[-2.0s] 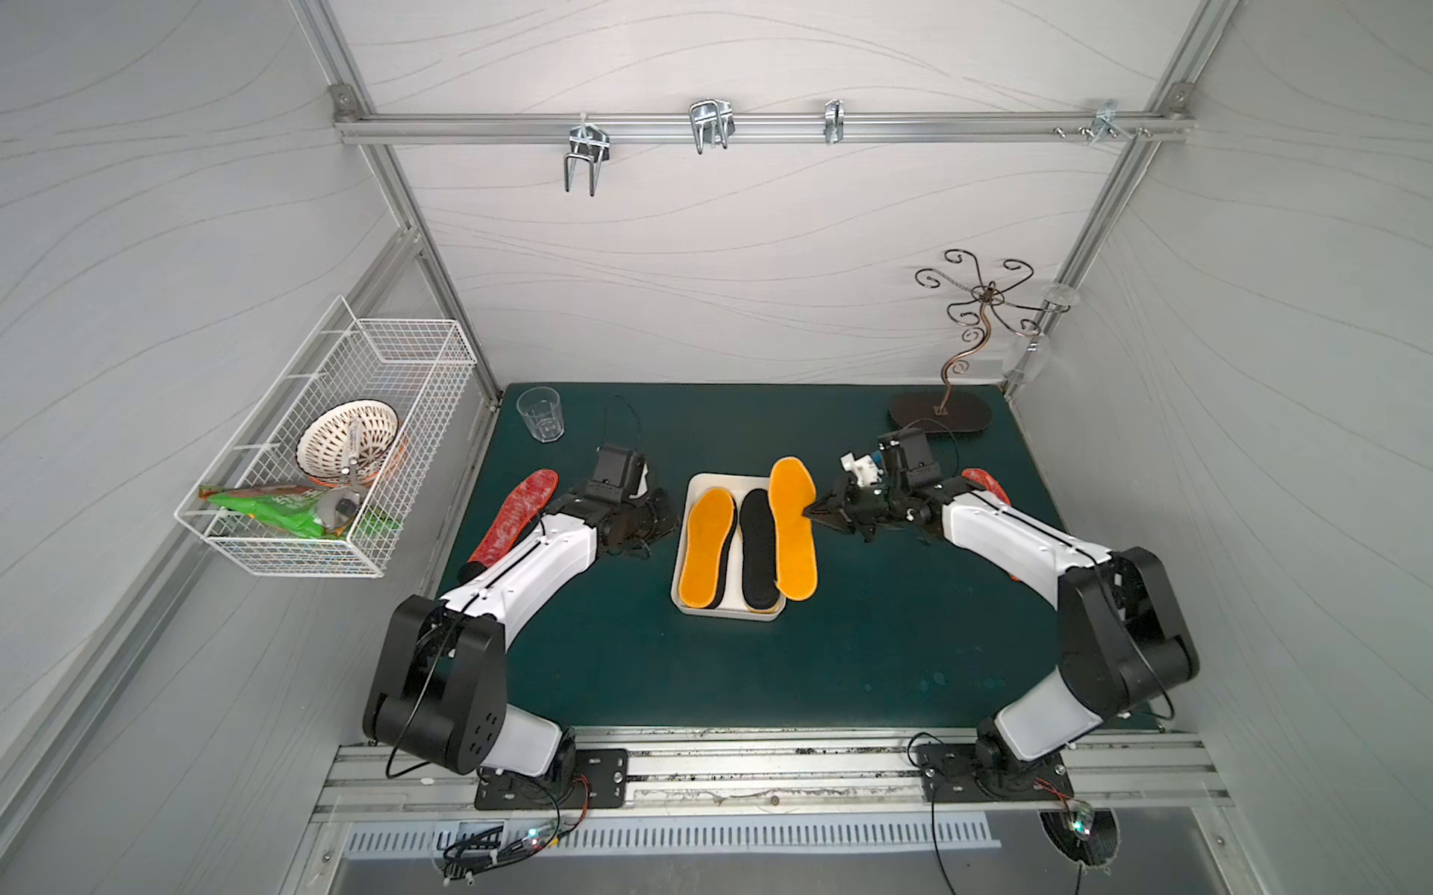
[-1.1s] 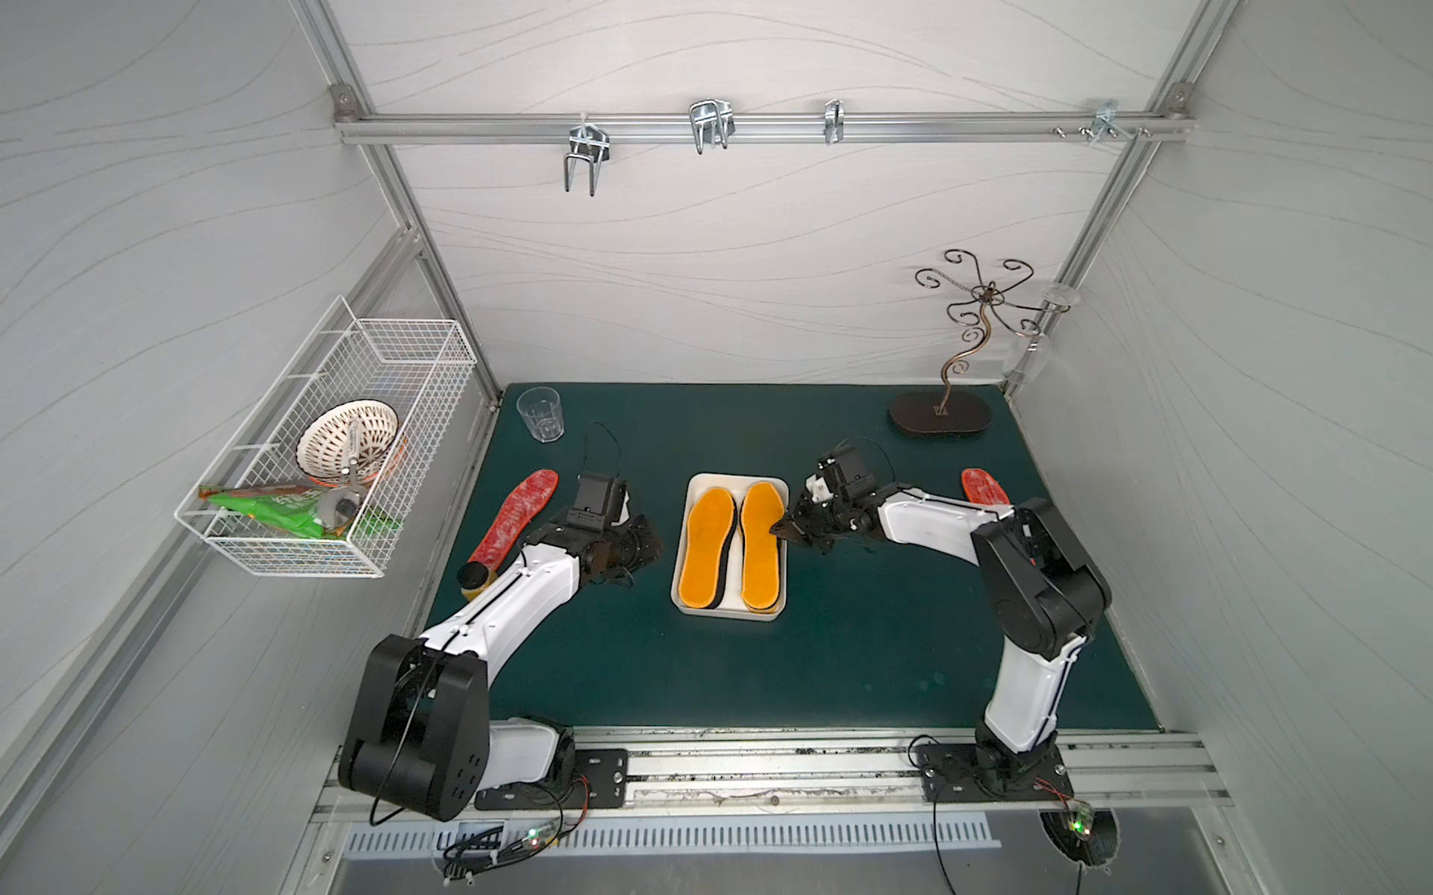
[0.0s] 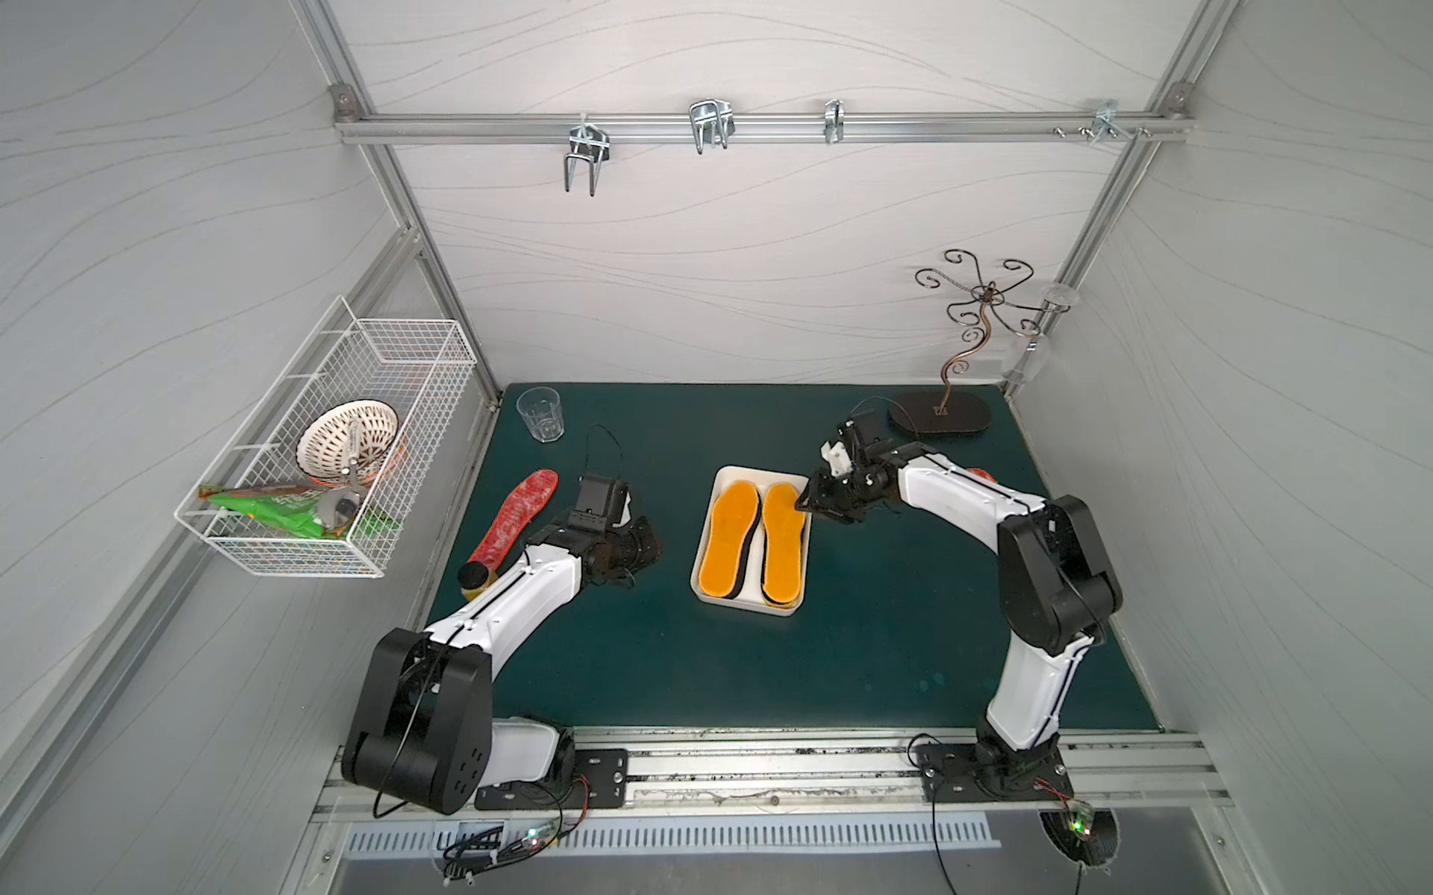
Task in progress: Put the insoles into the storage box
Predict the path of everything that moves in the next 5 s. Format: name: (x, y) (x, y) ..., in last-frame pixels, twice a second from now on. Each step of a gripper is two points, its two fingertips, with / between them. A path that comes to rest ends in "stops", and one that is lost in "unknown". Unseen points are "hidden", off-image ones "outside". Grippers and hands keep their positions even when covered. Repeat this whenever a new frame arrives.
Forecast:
red patterned insole: (513, 519) (513, 519) (513, 519) hidden (513, 518) (517, 515) (535, 507) (617, 519) (645, 528) (651, 529) (665, 533)
robot's left gripper: (652, 550)/(663, 545) (671, 550)/(677, 548) (706, 568)/(712, 566) (631, 508)/(639, 505) (556, 482)/(558, 481) (531, 487)/(534, 485) (553, 485)/(556, 482) (645, 497)/(648, 494) (639, 487)/(649, 478) (583, 535)/(592, 526) (626, 559)/(635, 551)
robot's right gripper: (799, 506)/(815, 511) (826, 518)/(833, 519) (863, 512)/(872, 516) (856, 511)/(867, 515) (854, 504)/(864, 508) (854, 504)/(864, 507) (858, 499)/(868, 503) (861, 495)/(871, 500) (861, 494)/(871, 499) (851, 497)/(862, 501) (833, 498)/(844, 501)

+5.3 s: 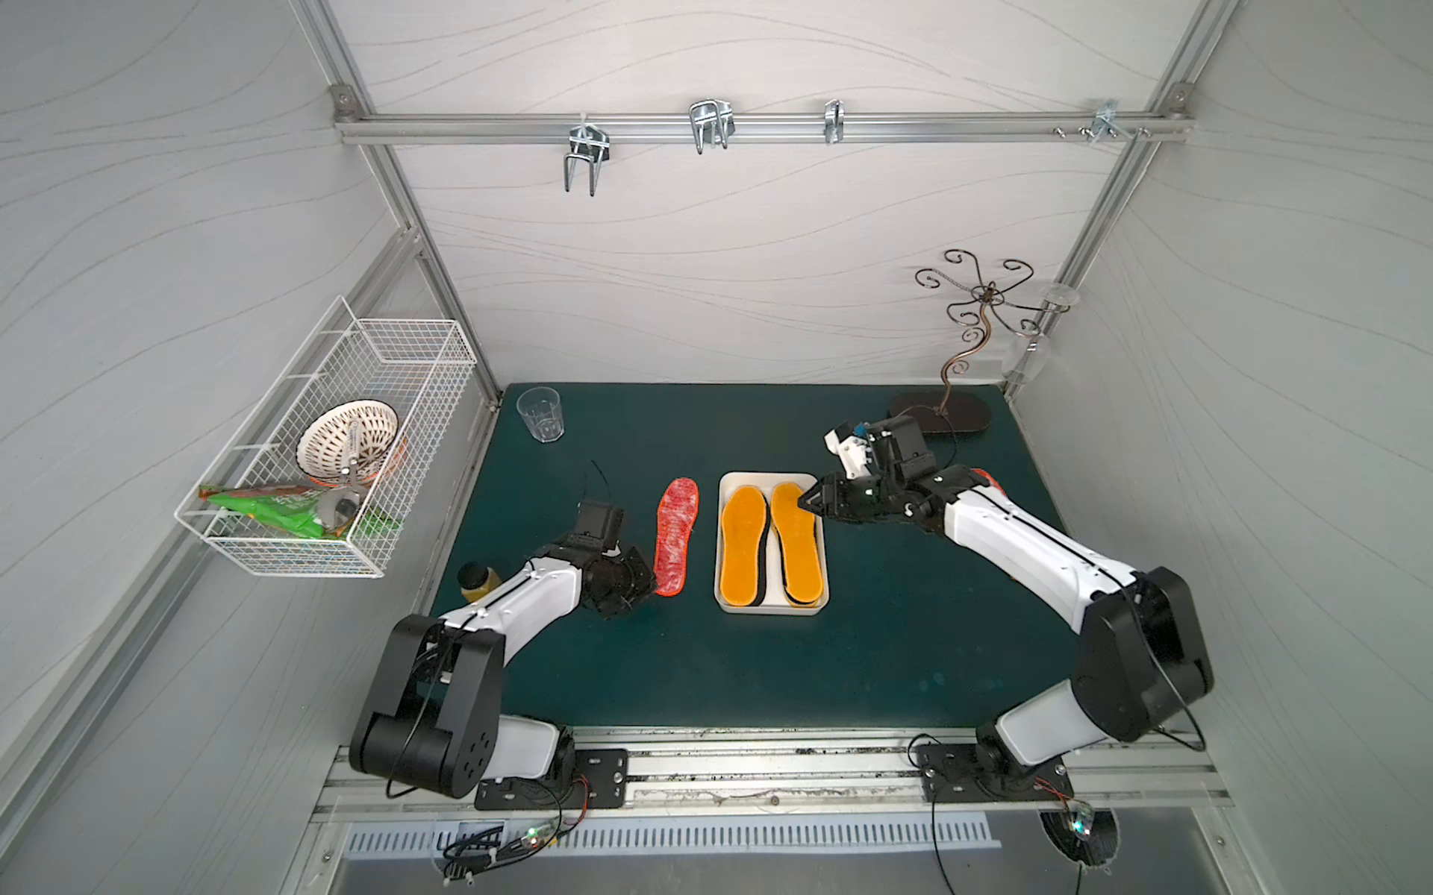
red patterned insole: (674, 535) (674, 535) (674, 535) (680, 533) (668, 551) (693, 546) (727, 535) (742, 531) stops
robot's left gripper: (645, 592)/(656, 583) (628, 536)/(650, 517) (646, 525)/(670, 509) (667, 516)/(667, 516) (657, 531)/(657, 531) (651, 513)/(651, 513) (715, 497)/(715, 497) (730, 498)/(730, 498) (731, 510)/(731, 510) (728, 516)/(728, 516) (717, 520)/(727, 515)
robot's right gripper: (801, 502)/(812, 503) (780, 509)/(791, 510) (775, 509)/(786, 510) (784, 503)/(794, 505) (797, 499)/(807, 503) (818, 494)/(829, 498) (824, 510)/(855, 512) (834, 506)/(868, 503) stops

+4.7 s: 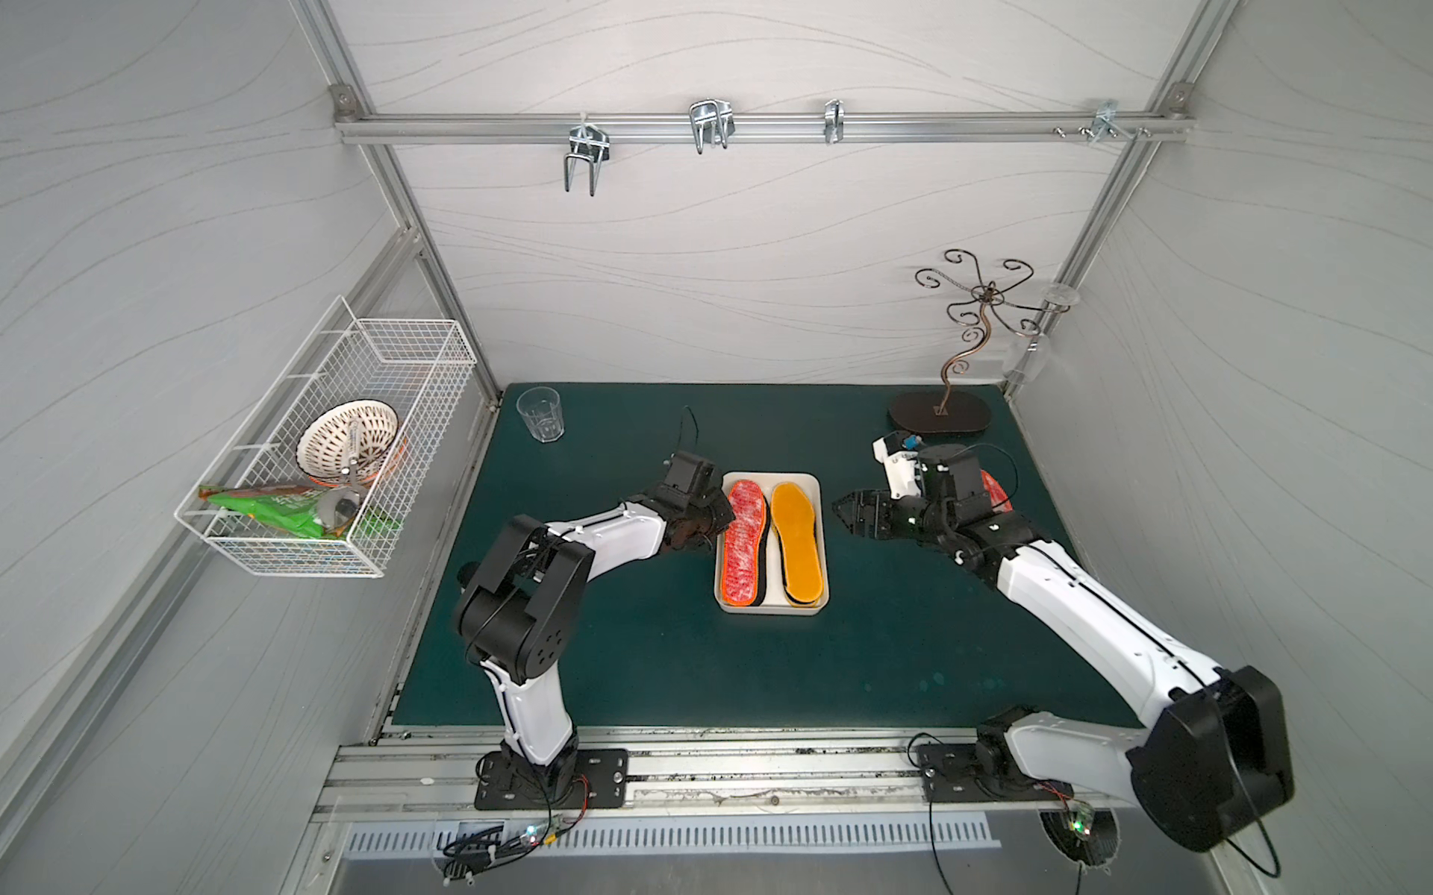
red patterned insole: (999, 524) (999, 524) (999, 524) (999, 524) (961, 525) (900, 540) (873, 550) (872, 550) (869, 549) (867, 548) (879, 534)
robot's left gripper: (728, 518)/(728, 518) (710, 515)/(721, 509) (747, 512)/(779, 516) (765, 540)/(798, 547) (742, 533)/(775, 536) (704, 521)/(737, 519) (704, 521)/(737, 519) (730, 528)/(761, 531) stops
robot's right gripper: (835, 505)/(870, 503) (843, 497)/(881, 496) (972, 498)/(994, 510) (997, 510)/(1017, 523) (970, 507)/(988, 523) (887, 531)/(906, 550) (882, 502)/(911, 520) (893, 525)/(920, 543) (880, 538)/(901, 551) (883, 545)/(884, 546) (894, 533)/(895, 534)

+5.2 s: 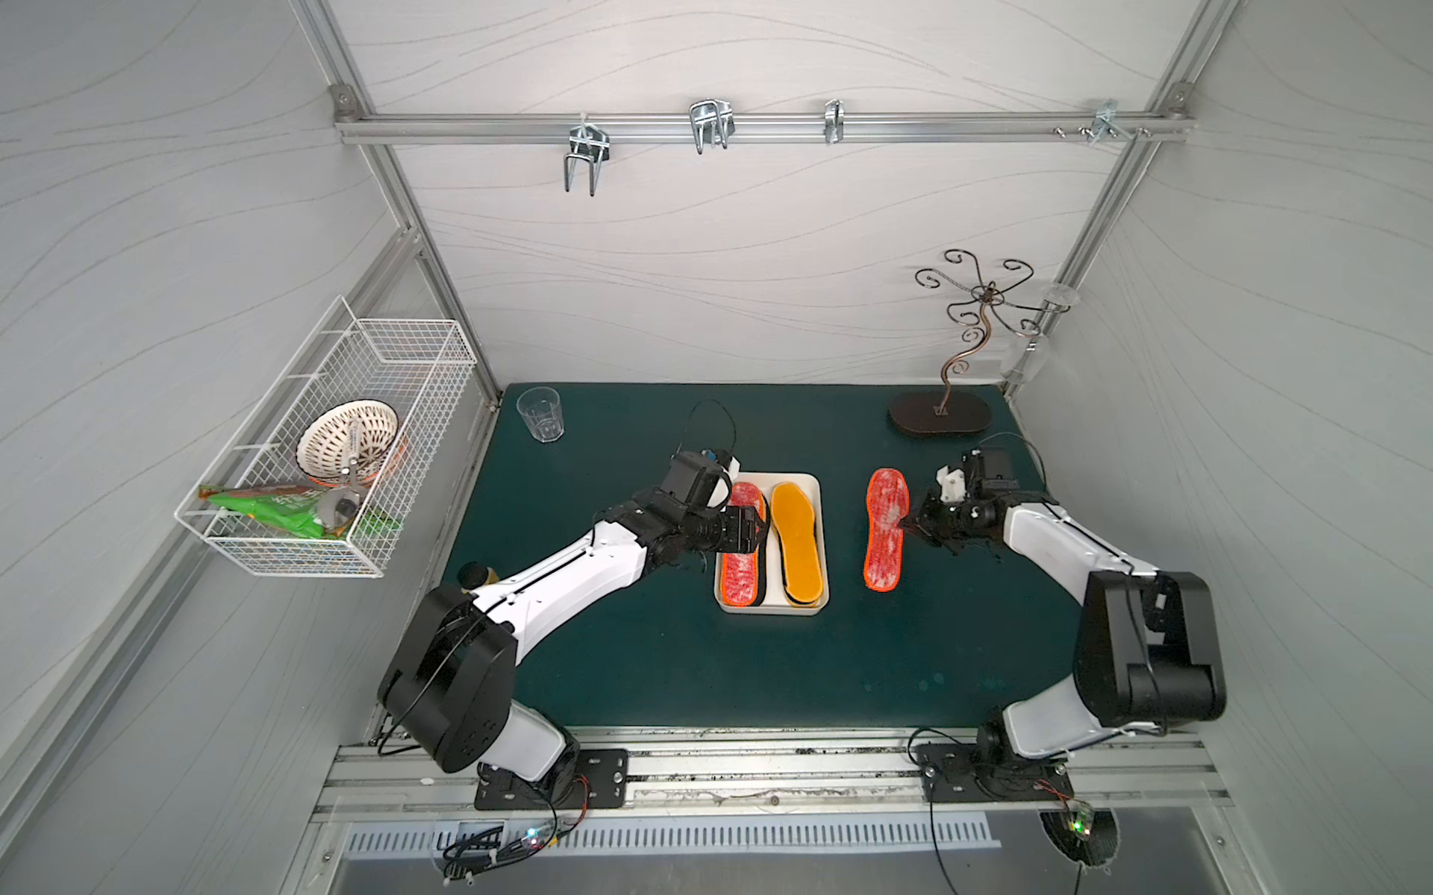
red patterned insole: (884, 528) (840, 526) (802, 526) (796, 533) stops
robot's left gripper: (735, 527)/(766, 529) (729, 514)/(763, 514) (701, 526)/(736, 522) (698, 528)/(733, 524) (696, 527)/(732, 523) (696, 526)/(732, 522) (645, 508)/(688, 499) (524, 546)/(579, 526) (523, 536)/(576, 520) (547, 519)/(598, 511) (540, 516)/(593, 506)
robot's right gripper: (902, 524)/(903, 525) (881, 516)/(881, 516) (817, 519)/(817, 519) (813, 526)/(813, 526) (814, 528)/(815, 528) (811, 530)/(820, 535) (824, 494)/(854, 502) (915, 502)/(969, 508) stops

